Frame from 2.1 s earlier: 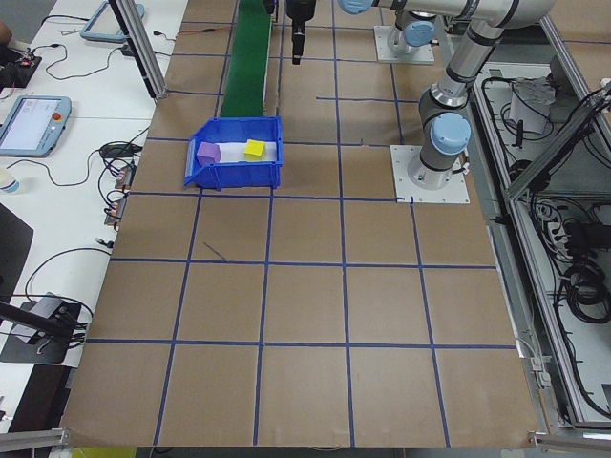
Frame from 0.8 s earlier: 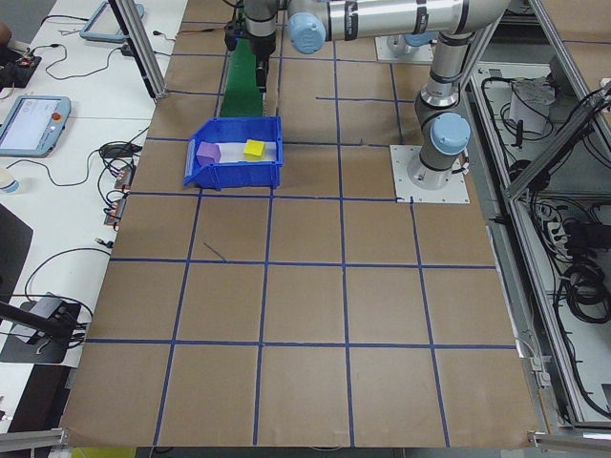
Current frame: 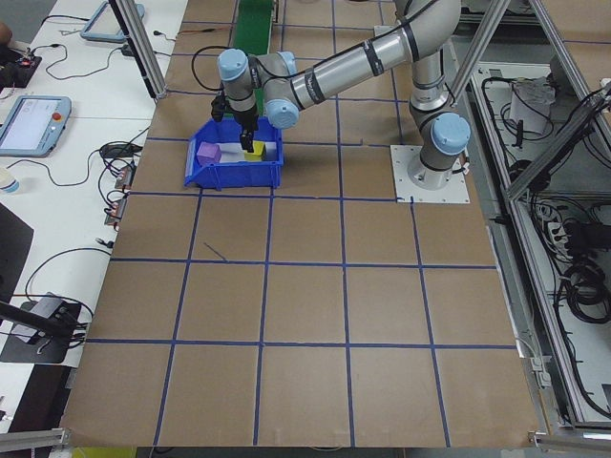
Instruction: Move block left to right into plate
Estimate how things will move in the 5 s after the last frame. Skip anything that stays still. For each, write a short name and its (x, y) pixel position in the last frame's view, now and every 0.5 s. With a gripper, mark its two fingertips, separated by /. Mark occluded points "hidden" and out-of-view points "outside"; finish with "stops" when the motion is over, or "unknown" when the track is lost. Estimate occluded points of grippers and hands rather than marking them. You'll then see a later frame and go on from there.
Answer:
yellow block: (255, 151) (248, 146) (240, 142) (238, 126) (240, 99) (243, 87) (246, 86) (247, 84) (247, 78) (248, 73) hidden
robot's left gripper: (251, 151)/(255, 131) (256, 159)/(259, 147) (250, 155)/(252, 148) (234, 121)/(235, 114) (236, 90)/(239, 80) (244, 96)/(249, 79) (241, 85)/(246, 67) (225, 108)/(230, 90) (206, 140)/(212, 121) (207, 153)/(213, 134) (208, 158)/(211, 149)

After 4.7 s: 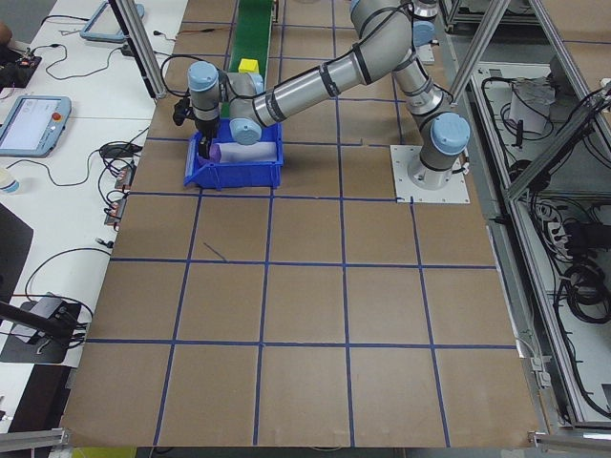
yellow block: (248, 71) hidden hidden hidden hidden hidden (252, 39) (252, 35) (253, 31) (254, 26) (255, 21)
purple block: (208, 155) (211, 135) (214, 115) (219, 100) (233, 100) (240, 98) (241, 95) (242, 89) (243, 83) (244, 77) (245, 71)
robot's left gripper: (207, 157)/(213, 140) (207, 157)/(211, 149) (202, 137)/(206, 129) (219, 97)/(223, 89) (233, 100)/(241, 89) (236, 101)/(245, 86) (258, 69)/(266, 52) (291, 54)/(297, 36) (298, 57)/(303, 39) (290, 63)/(293, 44) (290, 69)/(292, 49)
robot's right gripper: outside outside outside outside outside outside outside outside outside outside (247, 6)/(250, 2)

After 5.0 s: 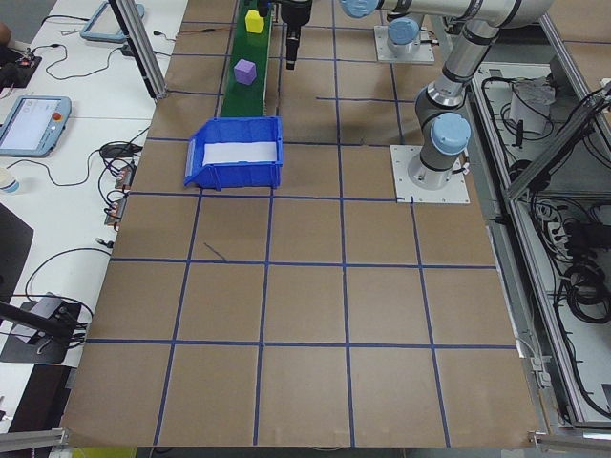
purple block: (245, 72) (246, 66) (246, 60) (247, 55) (248, 50) (249, 45) (249, 40) (250, 36) (251, 31) (252, 26) (252, 21)
robot's right gripper: (247, 6)/(250, 2) (249, 17)/(254, 14) (258, 20)/(260, 19) (265, 3)/(265, 0) outside outside outside outside outside outside outside

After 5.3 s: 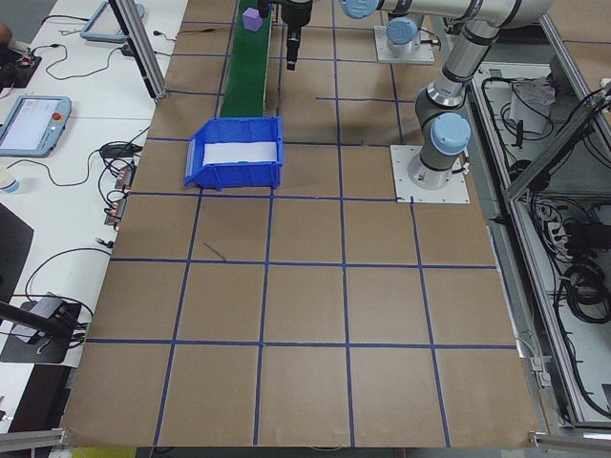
robot's right gripper: outside (247, 5)/(257, 2) (251, 17)/(254, 15) (257, 10)/(258, 8) outside outside outside outside outside outside outside

